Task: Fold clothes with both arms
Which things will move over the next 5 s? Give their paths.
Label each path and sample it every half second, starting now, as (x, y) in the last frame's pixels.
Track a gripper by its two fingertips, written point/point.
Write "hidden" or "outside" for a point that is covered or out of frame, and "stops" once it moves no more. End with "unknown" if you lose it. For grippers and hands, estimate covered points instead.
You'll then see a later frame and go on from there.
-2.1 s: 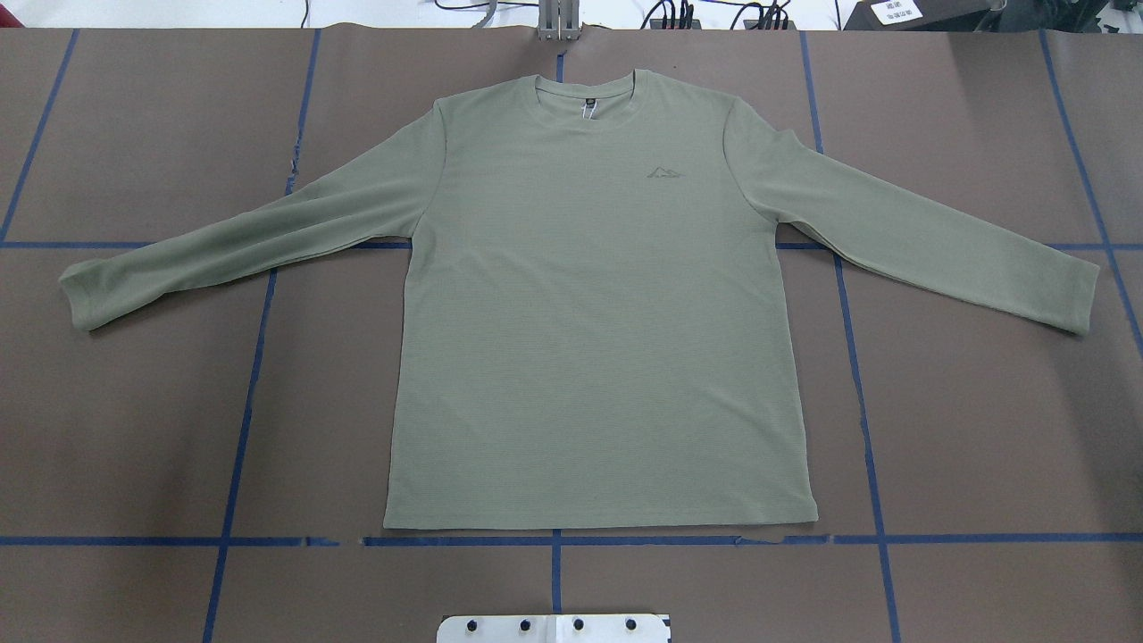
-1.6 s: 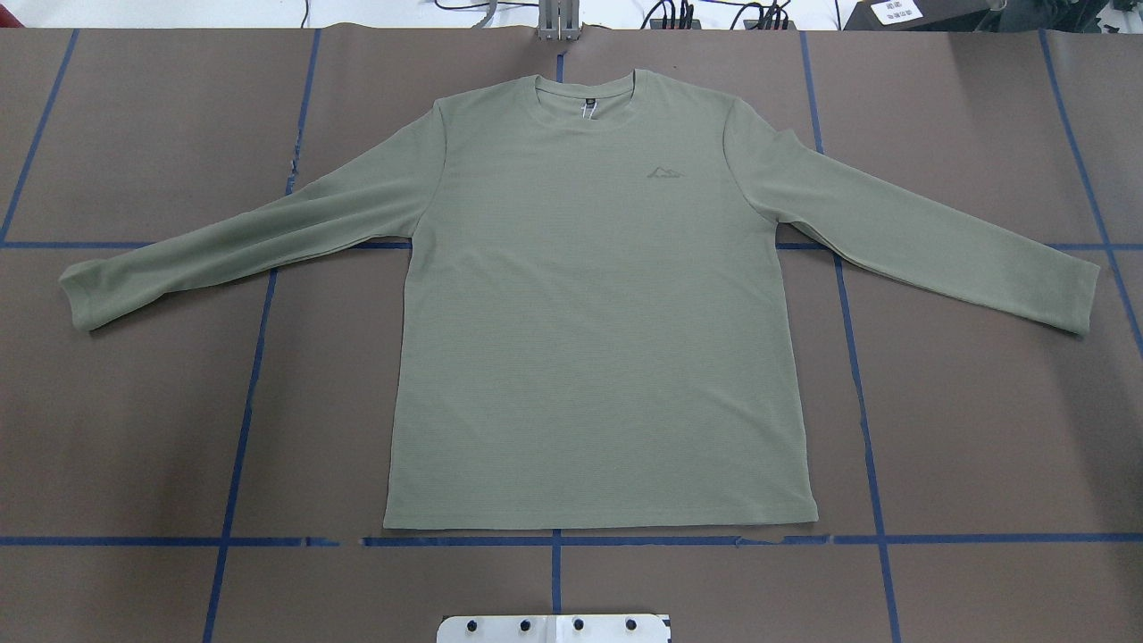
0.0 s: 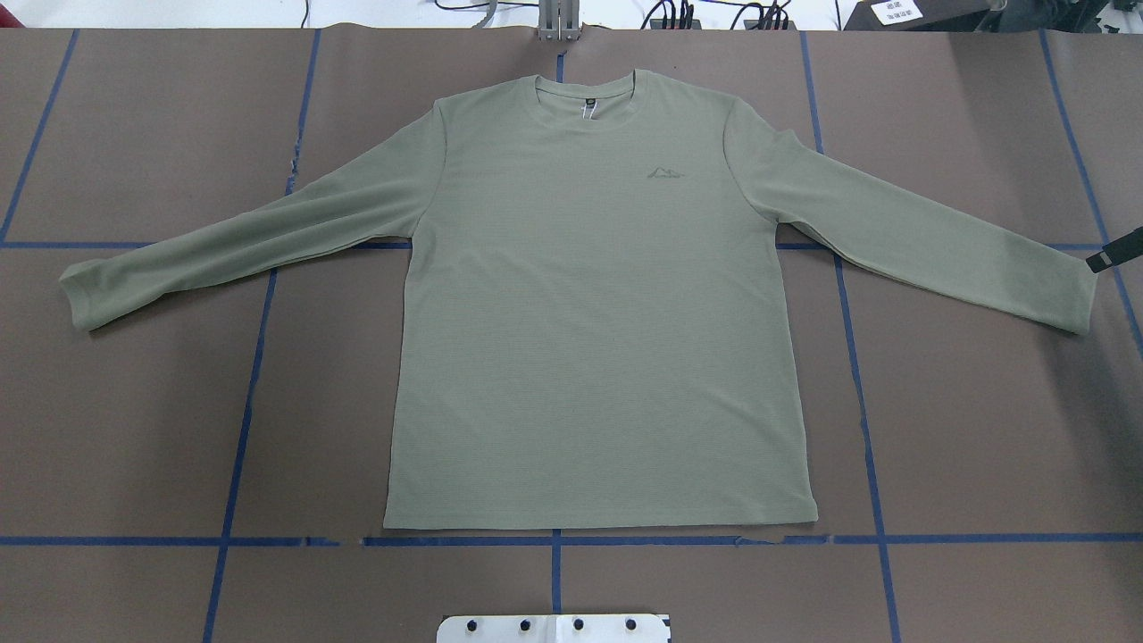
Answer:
robot's right gripper: (1092, 265)/(1139, 247) (1075, 260)/(1122, 242) (1058, 263)/(1107, 247) (1070, 287)/(1120, 272) (1060, 290)/(1109, 275) (1057, 294)/(1106, 278) (1061, 298)/(1104, 283) (1063, 299)/(1103, 286) (1066, 295)/(1087, 288) (1067, 285)/(1075, 283) (1070, 286)/(1073, 286)

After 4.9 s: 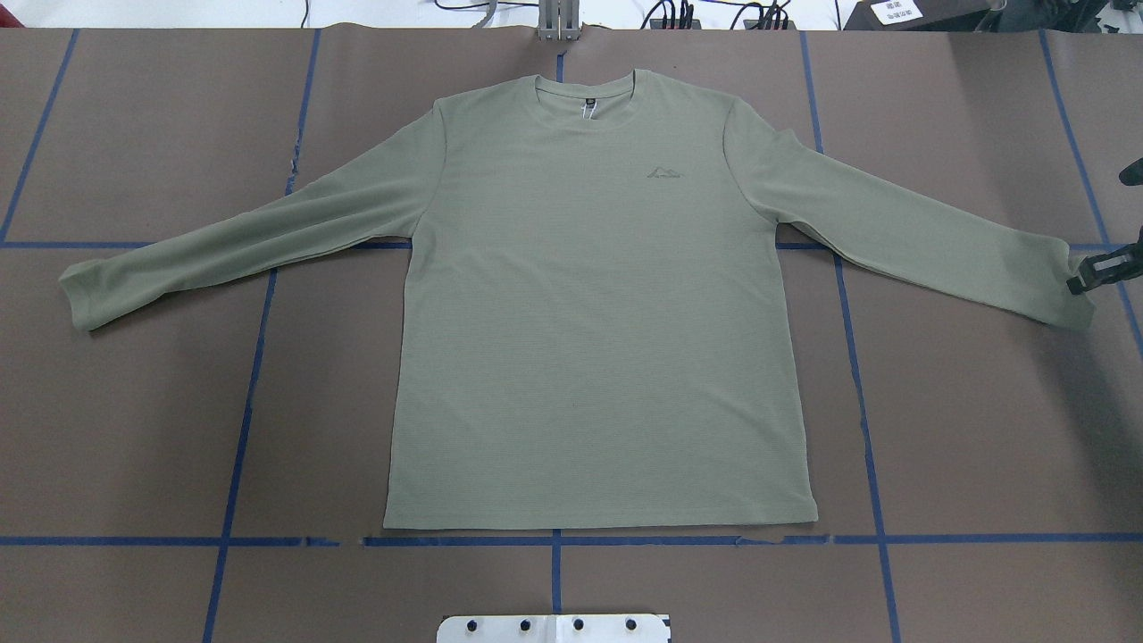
green long-sleeve shirt: (595, 296) (592, 295) (579, 296) (564, 298) (556, 300) stops
robot's left gripper: outside outside outside outside outside outside outside outside outside outside/(17, 188) outside/(58, 226)
robot's right gripper: (1071, 287)/(1073, 286) (1038, 258)/(1040, 258) (925, 176)/(927, 175) (721, 93)/(724, 94) (532, 120)/(535, 120) (488, 181)/(491, 181) (444, 179)/(449, 179) (385, 174)/(437, 172) (404, 176)/(474, 174) (514, 168)/(586, 171) (619, 179)/(690, 184)

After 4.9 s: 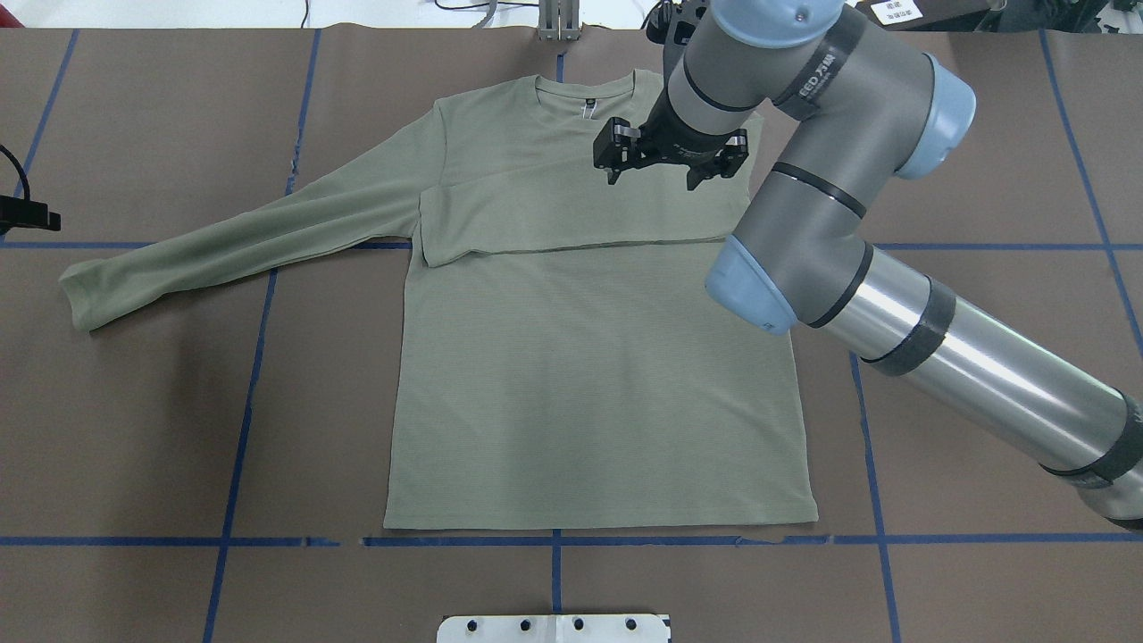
robot's left gripper: outside/(54, 222) (25, 250)/(88, 247) (41, 260)/(104, 258) (50, 269)/(114, 268) (44, 282)/(108, 281) (46, 286)/(106, 285) (52, 291)/(111, 290) (54, 295)/(109, 294) (57, 296)/(106, 295) (62, 297)/(107, 297) (84, 296)/(94, 296)
robot's right gripper: (611, 177)/(682, 182) (633, 183)/(705, 189) (636, 183)/(707, 188) (638, 183)/(710, 189) (639, 182)/(711, 188) (639, 182)/(710, 187) (644, 175)/(716, 182) (648, 175)/(720, 182) (649, 176)/(721, 182) (652, 174)/(724, 180) (661, 170)/(733, 177)

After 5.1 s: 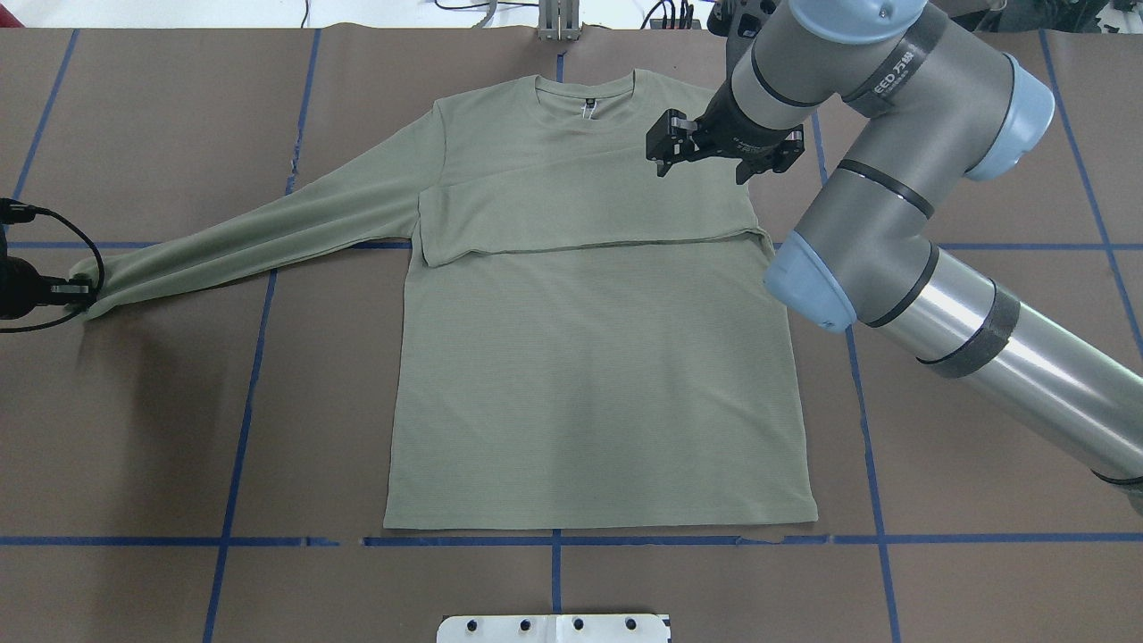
green long-sleeve shirt: (557, 302) (563, 302) (572, 302) (579, 302) (591, 306) stops
robot's left gripper: (86, 296)/(93, 296) (94, 286)/(98, 286) (180, 218)/(183, 218) (306, 138)/(310, 138) (482, 71)/(486, 69) (670, 104)/(674, 103) (704, 180)/(707, 179) (744, 249)/(754, 245) (735, 261)/(794, 236) (659, 254)/(729, 232) (535, 274)/(611, 267)
robot's right gripper: (663, 170)/(735, 177) (689, 177)/(761, 183) (767, 203)/(839, 210) (895, 241)/(968, 244) (1026, 264)/(1099, 262) (1076, 264)/outside (1075, 259)/outside (1069, 252)/(1141, 251) (1067, 251)/(1139, 249) (1052, 250)/(1122, 249) (969, 305)/(1035, 309)

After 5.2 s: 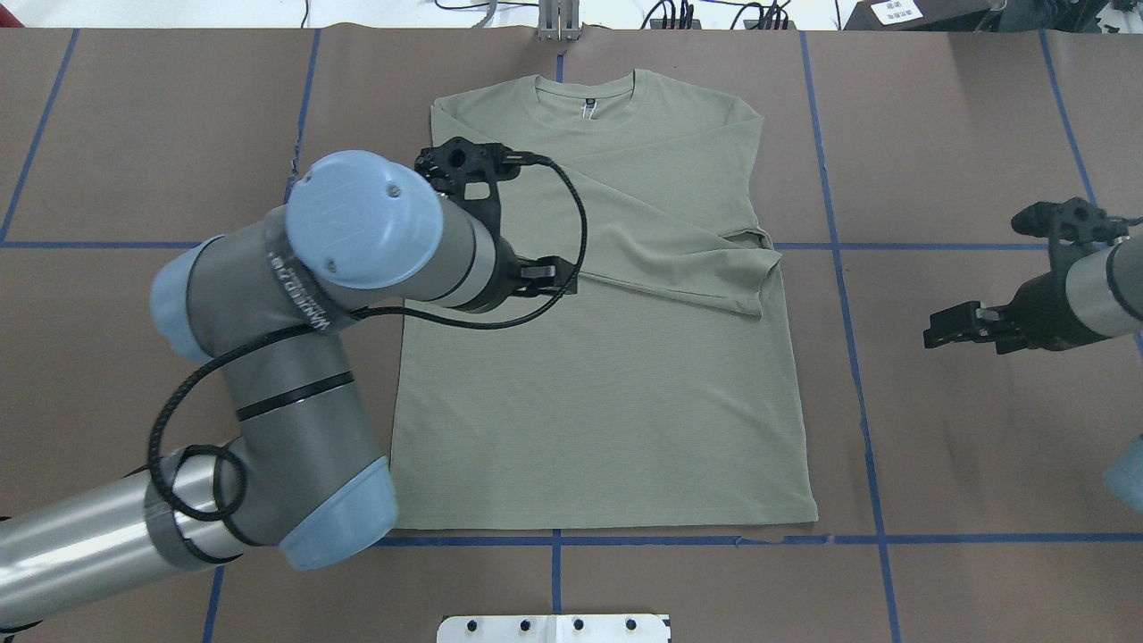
robot's left gripper: (479, 289)/(555, 288) (387, 320)/(463, 326) (371, 326)/(447, 332) (368, 327)/(443, 333) (366, 325)/(442, 331) (366, 325)/(442, 331) (367, 327)/(443, 334) (365, 328)/(442, 335) (361, 329)/(437, 336) (365, 361)/(441, 362) (387, 479)/(460, 471)
robot's right gripper: (925, 342)/(991, 347) (830, 440)/(897, 447) (790, 482)/(857, 487) (773, 488)/(838, 492) (773, 496)/(834, 499) (777, 500)/(826, 502) (778, 503)/(824, 505) (789, 505)/(811, 506) (795, 502)/(799, 503) (787, 496)/(790, 497) (781, 481)/(785, 481)

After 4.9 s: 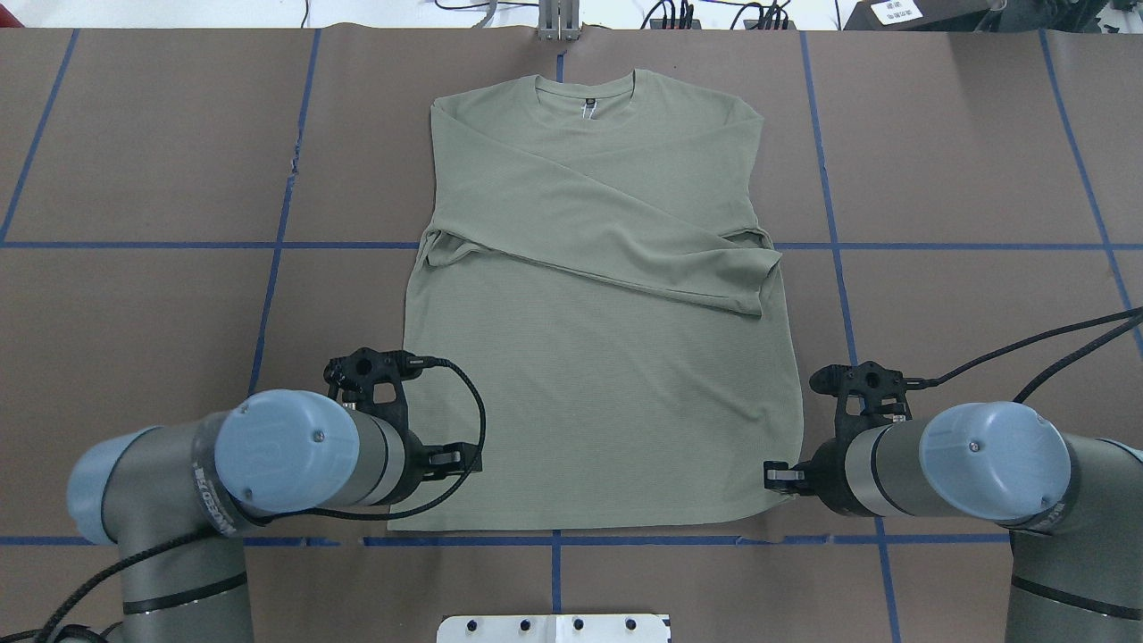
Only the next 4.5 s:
green long-sleeve shirt: (598, 309) (598, 309) (598, 309) (597, 308) (595, 307) (593, 306) (586, 353) (583, 412) (581, 427) (579, 437)
robot's left gripper: (388, 467)/(461, 460) (362, 503)/(432, 496) (366, 516)/(424, 511) (378, 520)/(417, 516) (400, 519)/(407, 519) (400, 523)/(404, 522) (379, 562)/(383, 562) (354, 638)/(359, 638) outside outside
robot's right gripper: (781, 483)/(785, 483) (775, 470)/(779, 471) (773, 464)/(777, 464) (775, 459)/(779, 459) (778, 455)/(781, 456) (797, 446)/(801, 447) (822, 508)/(826, 508) (834, 559)/(838, 560) (843, 580)/(847, 580) (837, 549)/(841, 550)

